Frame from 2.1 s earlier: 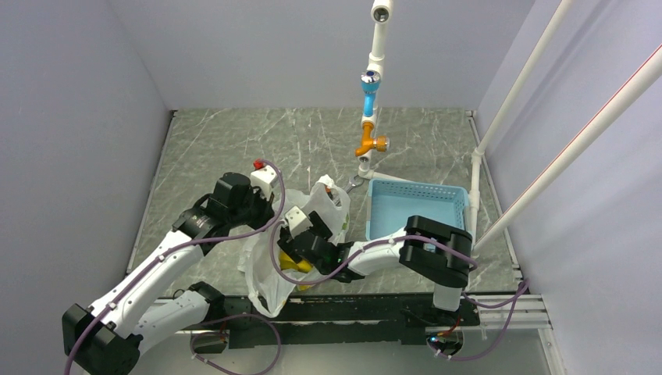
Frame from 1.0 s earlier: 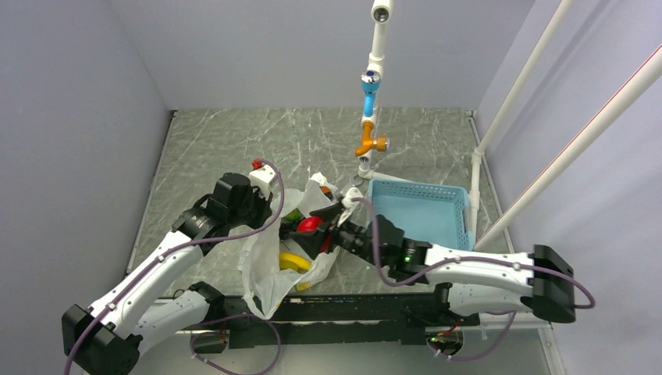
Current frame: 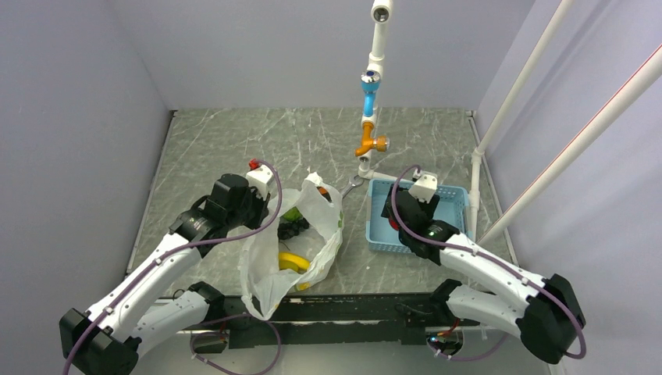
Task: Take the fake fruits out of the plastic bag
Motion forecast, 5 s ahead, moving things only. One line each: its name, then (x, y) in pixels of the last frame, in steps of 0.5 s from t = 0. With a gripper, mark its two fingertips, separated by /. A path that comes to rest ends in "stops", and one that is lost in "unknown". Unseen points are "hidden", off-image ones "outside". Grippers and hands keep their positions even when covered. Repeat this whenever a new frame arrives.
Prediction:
red fake tomato: (399, 220) (395, 222) (390, 225) (386, 227) stops
robot's left gripper: (268, 212)/(268, 212) (267, 211)/(267, 211) (267, 211)/(267, 211) (266, 211)/(266, 211) (261, 207)/(261, 207) (250, 202)/(250, 202) (250, 201)/(250, 201) (251, 202)/(251, 202) (255, 170)/(255, 170) (254, 194)/(254, 194) (254, 201)/(254, 201)
robot's right gripper: (392, 201)/(418, 208) (385, 214)/(409, 220) (375, 201)/(401, 203) (309, 257)/(316, 236) (274, 236)/(283, 228) (279, 260)/(295, 238) (276, 270)/(291, 246) (282, 266)/(298, 244) (278, 227)/(301, 208) (274, 262)/(290, 237) (268, 274)/(284, 248)

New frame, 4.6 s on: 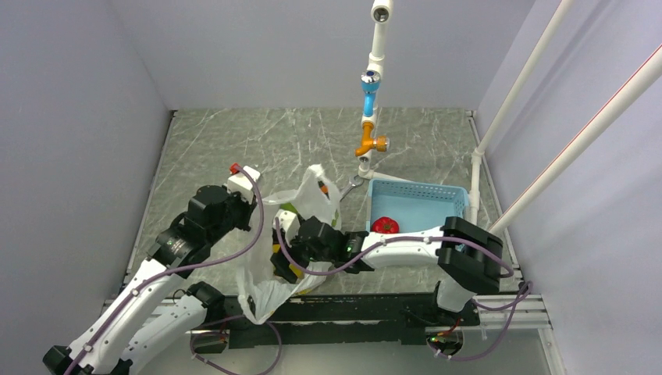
yellow fake starfruit: (291, 267) hidden hidden hidden hidden (303, 262) (301, 259) (299, 256) stops
yellow fake banana: (289, 256) (291, 254) (293, 252) (295, 251) (295, 250) (295, 250) (294, 247) stops
robot's left gripper: (256, 202)/(256, 202) (252, 201)/(252, 201) (251, 201)/(251, 201) (253, 203)/(253, 203) (261, 207)/(261, 207) (285, 223)/(285, 223) stops
robot's right gripper: (275, 272)/(290, 245) (264, 274)/(280, 249) (283, 262)/(303, 240) (298, 250)/(304, 244) (283, 225)/(290, 218) (299, 257)/(318, 234) (310, 271)/(331, 247) (306, 271)/(326, 250) (313, 254)/(317, 251) (297, 255)/(322, 235) (291, 257)/(321, 258)

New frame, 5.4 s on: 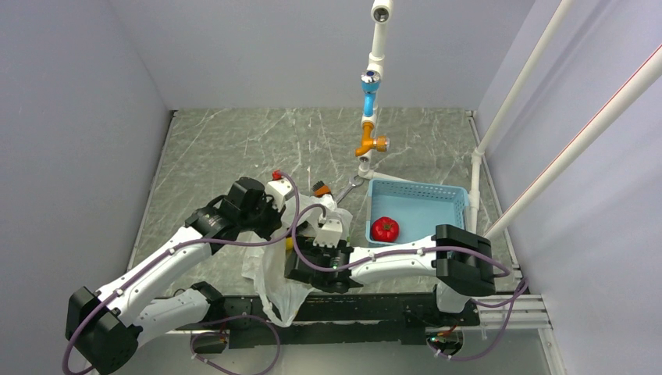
yellow fake starfruit: hidden hidden (296, 251) (301, 241) (365, 218) (380, 212) (382, 211) (383, 209) stops
robot's right gripper: (295, 256)/(324, 260) (296, 251)/(317, 255) (298, 250)/(310, 251) (300, 240)/(310, 238) (347, 216)/(357, 215) (408, 211)/(418, 216) (400, 193)/(409, 199) (374, 197)/(398, 206) (372, 199)/(396, 202) (322, 269)/(333, 248) (286, 254)/(301, 234)

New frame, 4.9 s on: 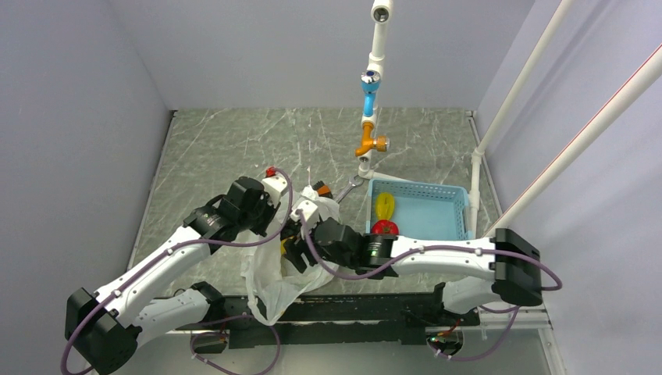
yellow fake banana: (294, 242) hidden hidden hidden hidden hidden (289, 234) (286, 228) (287, 220) (357, 211) (421, 202)
robot's left gripper: (272, 219)/(272, 219) (275, 223)/(275, 223) (275, 221)/(275, 221) (274, 221)/(274, 221) (273, 220)/(273, 220) (273, 221)/(273, 221) (253, 205)/(253, 205) (246, 202)/(246, 202) (255, 206)/(255, 206) stops
robot's right gripper: (284, 254)/(300, 235) (291, 253)/(305, 230) (296, 256)/(312, 231) (288, 257)/(299, 232) (280, 260)/(288, 236) (285, 252)/(288, 242) (297, 242)/(301, 233) (307, 237)/(314, 229) (295, 230)/(302, 221) (342, 205)/(350, 200) (416, 213)/(424, 217)

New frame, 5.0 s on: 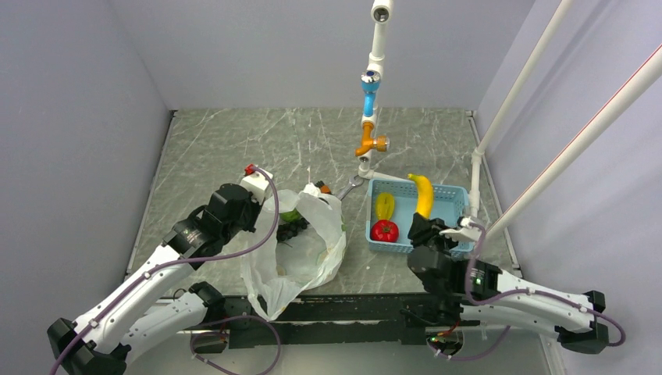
yellow fake banana: (422, 202) (419, 204) (417, 206) (414, 209) (411, 211) (409, 213) (406, 215) stops
robot's left gripper: (256, 207)/(256, 207) (255, 207)/(255, 207) (255, 207)/(255, 207) (255, 207)/(255, 207) (255, 207)/(255, 207) (257, 208)/(257, 208) (267, 216)/(267, 216) stops
robot's right gripper: (418, 213)/(427, 217) (423, 212)/(431, 217) (409, 215)/(417, 220) (400, 216)/(416, 224) (396, 203)/(419, 212) (345, 245)/(354, 227) (287, 269)/(299, 250) (290, 239)/(306, 233) (283, 232)/(299, 230) (283, 234)/(296, 232) (285, 225)/(305, 225)

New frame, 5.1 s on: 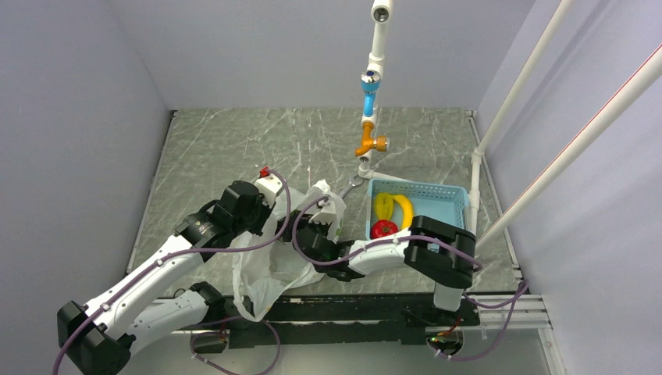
dark fake grapes: (290, 229) hidden hidden (291, 234) (292, 237) (291, 244) (289, 247) (290, 244) (292, 241) (284, 247) (275, 253)
robot's right gripper: (285, 222)/(305, 224) (285, 217)/(308, 225) (296, 219)/(303, 221) (296, 217)/(296, 217) (290, 226)/(290, 226) (286, 234)/(304, 230) (282, 250)/(306, 243) (286, 248)/(294, 246) (294, 234)/(295, 234) (305, 225)/(307, 225) (279, 250)/(279, 249)

